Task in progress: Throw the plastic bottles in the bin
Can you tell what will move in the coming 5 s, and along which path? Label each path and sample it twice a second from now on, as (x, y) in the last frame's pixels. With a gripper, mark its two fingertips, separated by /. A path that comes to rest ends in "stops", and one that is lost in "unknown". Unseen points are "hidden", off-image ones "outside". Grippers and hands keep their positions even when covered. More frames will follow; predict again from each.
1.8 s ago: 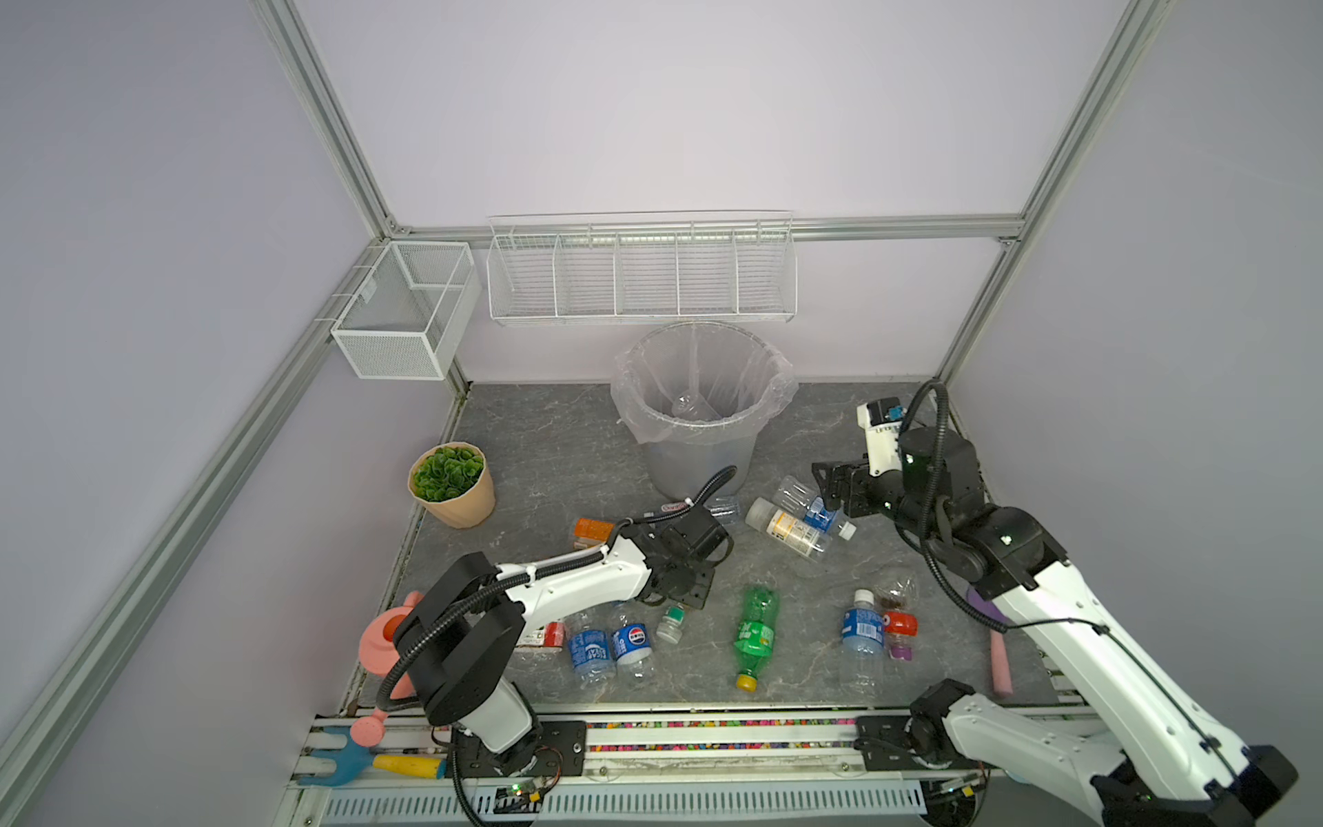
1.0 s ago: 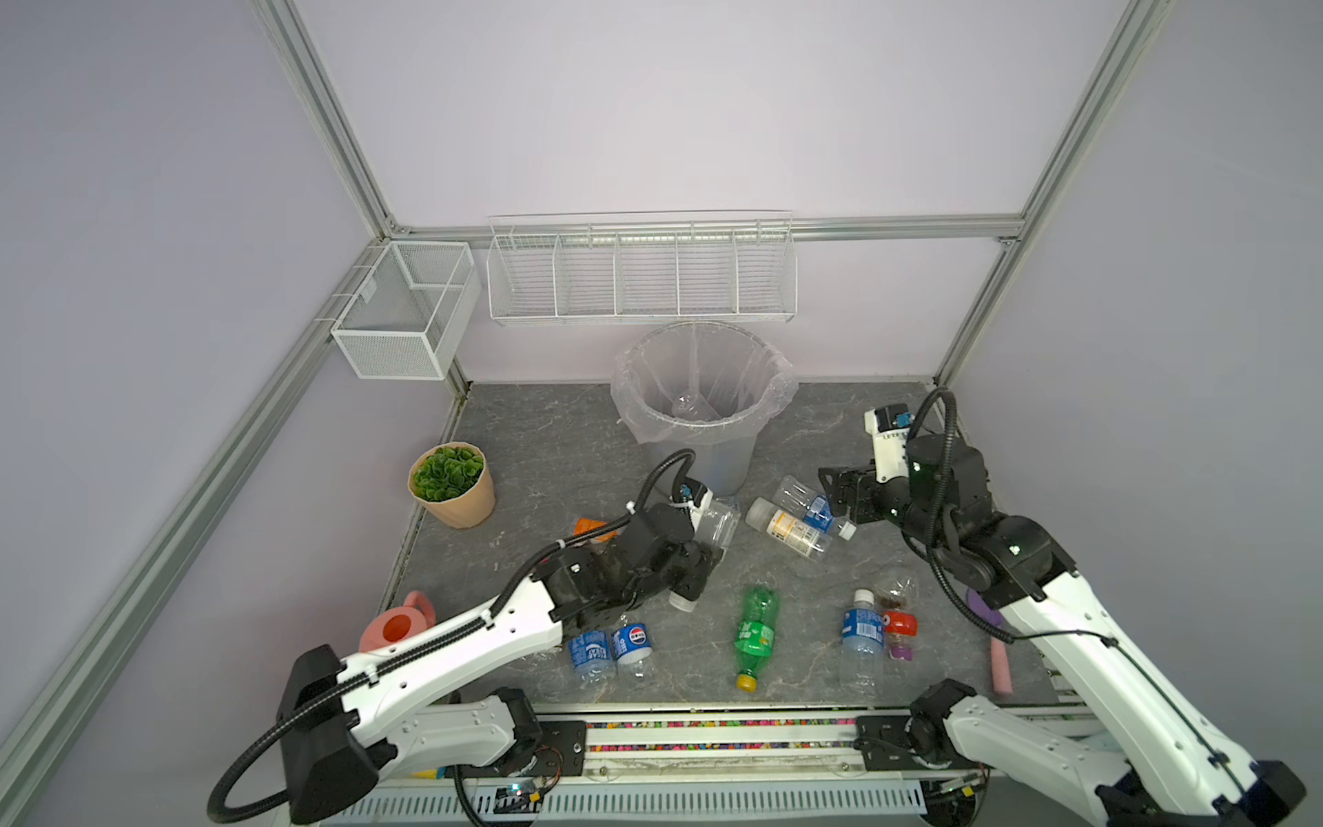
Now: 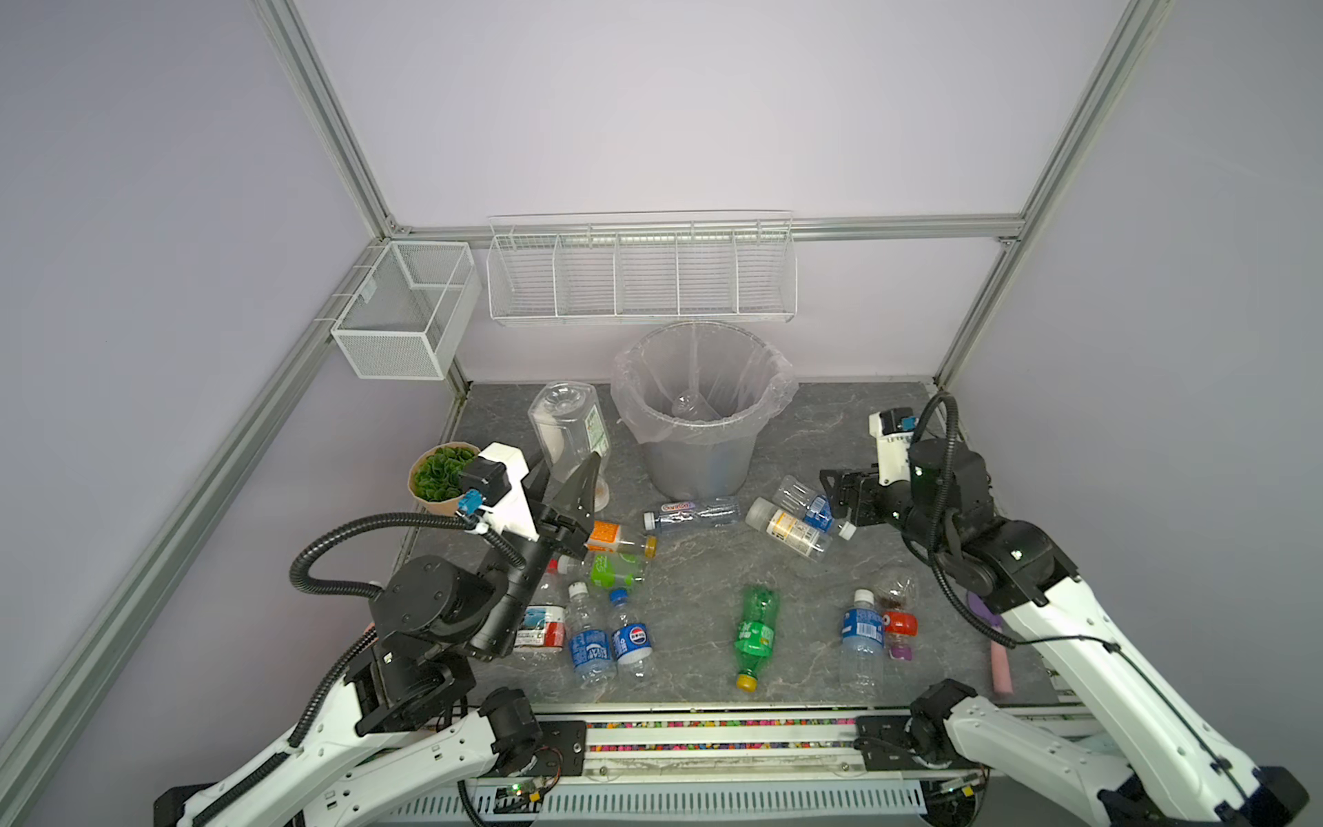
clear square bottle with white cap: (573, 440) (534, 386) (590, 303) (694, 361) (706, 393) stops
robot's left gripper: (560, 444)/(596, 454) (518, 391)/(562, 404) (577, 319)/(623, 332) (641, 331)/(701, 347) (569, 319)/(643, 336) (537, 381)/(611, 394) (529, 438)/(597, 445) (527, 493)/(589, 492) (535, 536)/(588, 525) (536, 564)/(585, 545) (521, 571)/(569, 548)
robot's right gripper: (822, 474)/(872, 468) (821, 476)/(870, 471) (820, 476)/(869, 471) (820, 476)/(869, 470) (819, 478)/(867, 472) (801, 487)/(846, 479) (788, 498)/(831, 488) (774, 506)/(814, 493) (738, 523)/(776, 504) (680, 574)/(716, 545) (631, 639)/(666, 600)

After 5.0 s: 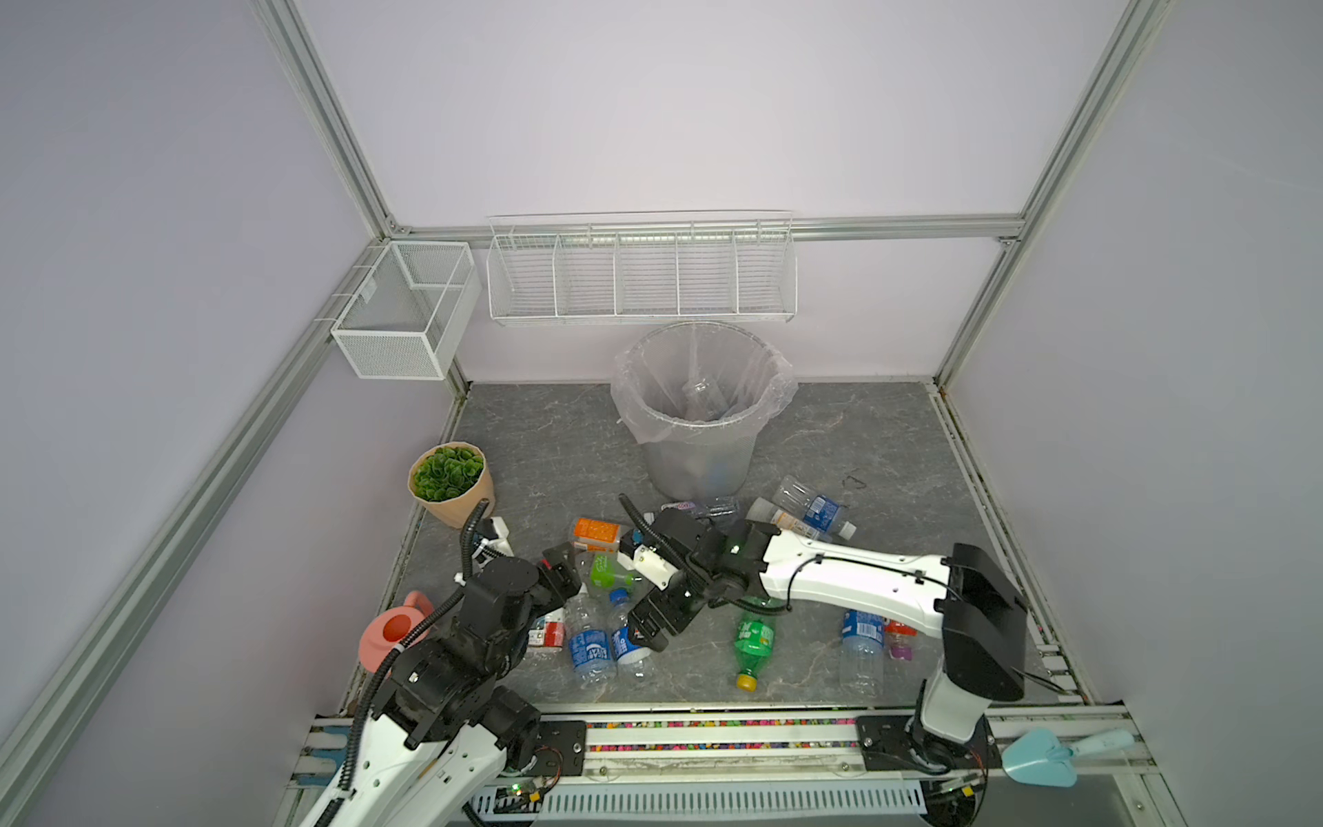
Pepsi bottle with blue cap: (631, 637) (631, 637) (631, 635) (638, 628) (644, 626) (653, 614) (689, 543) (761, 435) (815, 354) (797, 295) hidden
robot's right gripper: (631, 639)/(666, 600) (621, 644)/(656, 612) (614, 647)/(648, 619) (630, 643)/(661, 618) (639, 638)/(657, 623) (649, 640)/(666, 625) (678, 567)/(696, 549) (754, 447)/(778, 432) (796, 377)/(825, 360) (773, 316)/(803, 302) (709, 351)/(757, 335)

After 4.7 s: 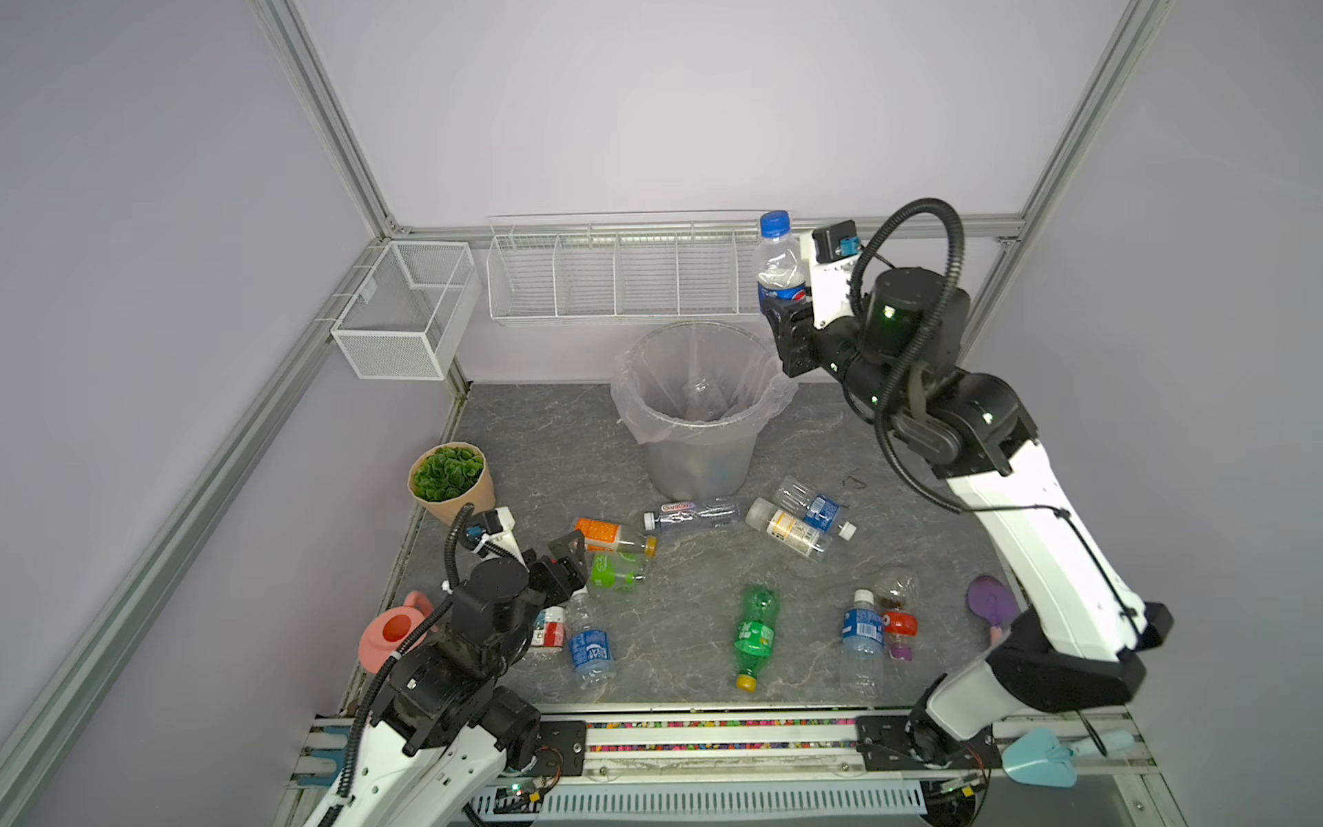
robot's left gripper: (535, 553)/(580, 534) (533, 556)/(578, 537) (536, 559)/(582, 540) (547, 556)/(593, 532) (559, 543)/(596, 511) (570, 550)/(604, 516) (576, 544)/(609, 510) (577, 545)/(610, 513) (581, 544)/(612, 514) (584, 545)/(611, 521) (586, 532)/(608, 512)
robot's right gripper: (764, 302)/(790, 292) (717, 367)/(765, 350) (749, 364)/(800, 347) (763, 394)/(813, 376) (773, 416)/(822, 399) (780, 423)/(831, 407) (787, 431)/(837, 415) (789, 433)/(839, 417) (790, 434)/(841, 420) stops

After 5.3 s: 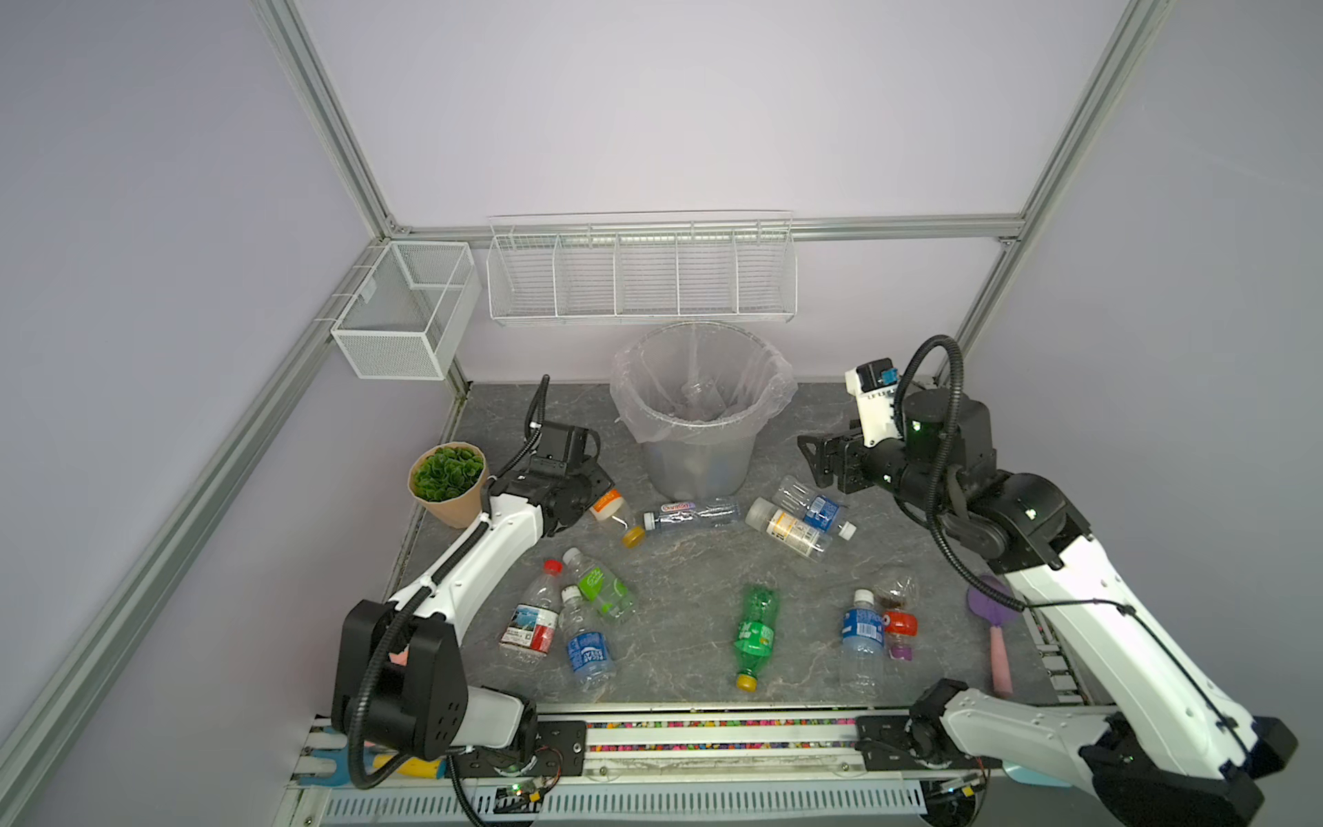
orange-label bottle: (610, 509) (589, 457) (577, 393) (552, 341) (560, 292) (631, 357) (688, 409) stops
robot's left gripper: (583, 497)/(605, 477) (556, 442)/(579, 422) (544, 365)/(574, 352) (520, 308)/(556, 307) (533, 259)/(573, 264) (612, 316)/(670, 320) (557, 284)/(627, 289) (521, 405)/(586, 392) (517, 542)/(566, 513) (528, 605)/(569, 570) (525, 613)/(565, 578)
robot's right gripper: (800, 439)/(851, 425) (803, 452)/(854, 438) (808, 456)/(858, 444) (810, 461)/(860, 448) (815, 481)/(864, 470) (822, 485)/(872, 475) (822, 485)/(872, 475) (817, 491)/(865, 480) (801, 504)/(846, 491) (788, 514)/(831, 503) (790, 522)/(832, 510)

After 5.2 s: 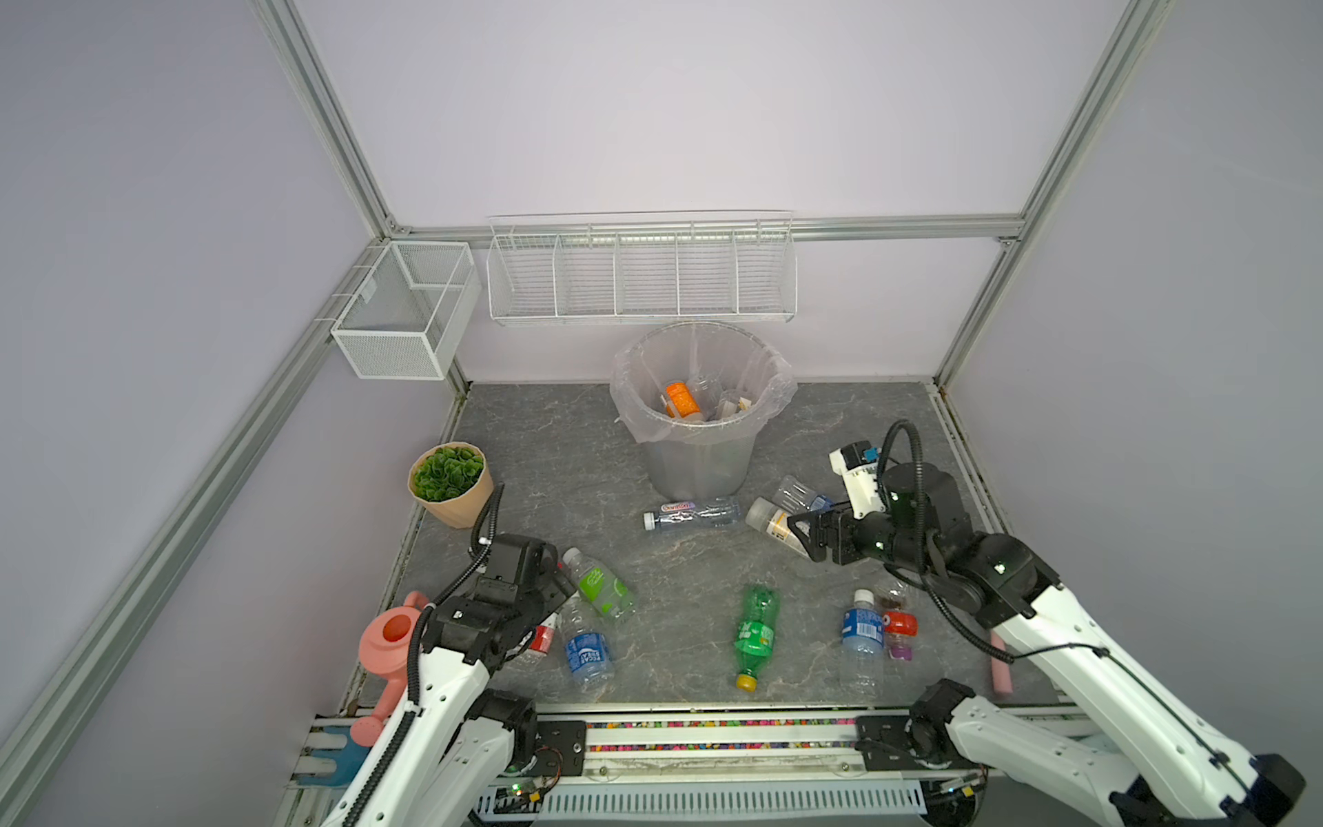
blue-label water bottle with white cap: (585, 641) (585, 641) (585, 641) (585, 640) (584, 620) (586, 554) (595, 459) (614, 365) (625, 289) (646, 239) (677, 251)
robot's left gripper: (525, 614)/(563, 579) (549, 629)/(586, 601) (564, 651)/(601, 628) (570, 656)/(604, 634) (573, 642)/(598, 625) (575, 578)/(601, 564) (583, 470)/(611, 461) (599, 357)/(630, 351) (606, 283)/(640, 278) (639, 253)/(672, 248) (673, 261)/(704, 258)

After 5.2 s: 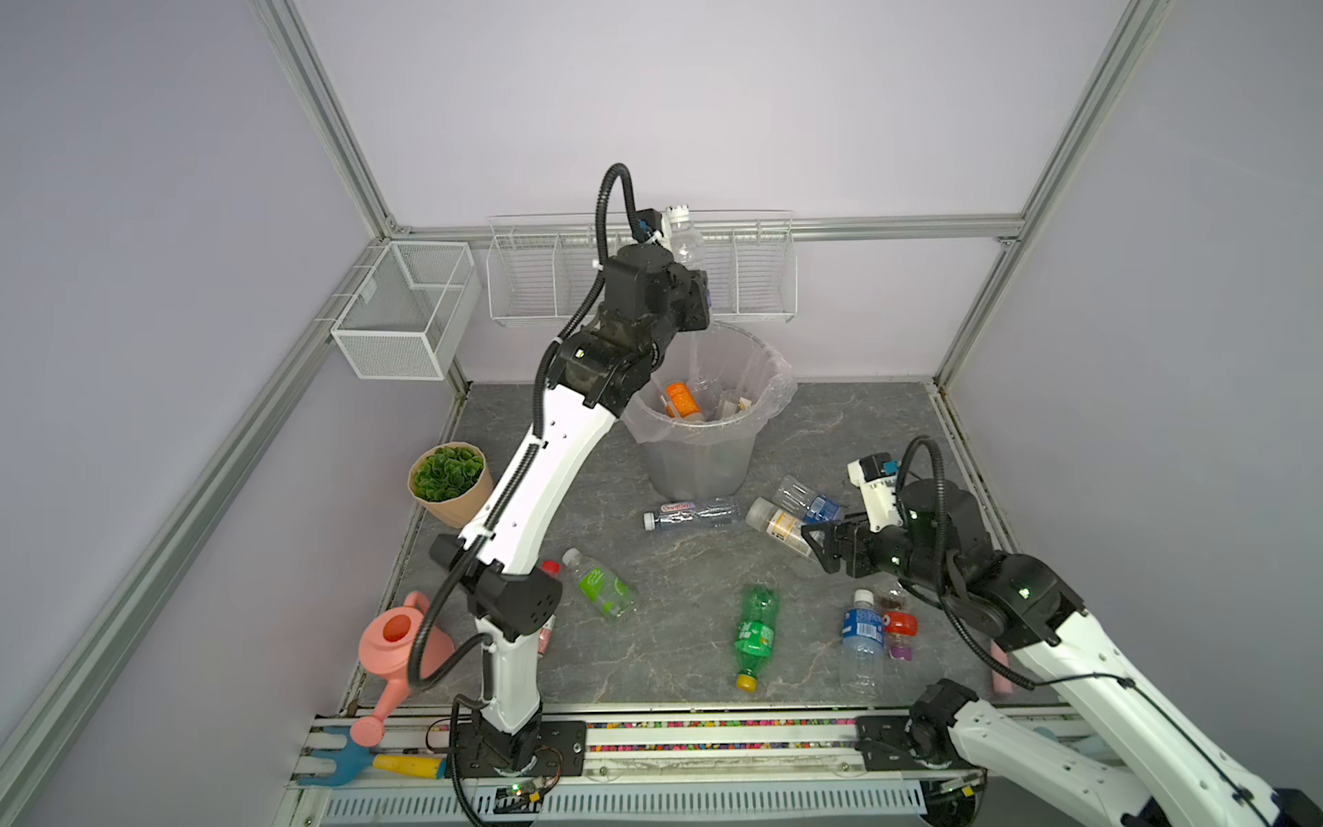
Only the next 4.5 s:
blue-label water bottle with white cap: (688, 263) (705, 383) (708, 409) stops
robot's left gripper: (677, 282)/(710, 278) (666, 313)/(727, 311) (620, 302)/(689, 298) (507, 436)/(571, 414) (496, 563)/(551, 528) (510, 614)/(558, 572) (506, 617)/(551, 574) (507, 624)/(547, 578) (526, 637)/(561, 593) (533, 639)/(565, 600)
robot's right gripper: (803, 530)/(845, 520) (805, 532)/(848, 522) (804, 532)/(846, 523) (803, 534)/(846, 524) (793, 539)/(833, 527) (791, 544)/(830, 531) (789, 544)/(827, 531) stops

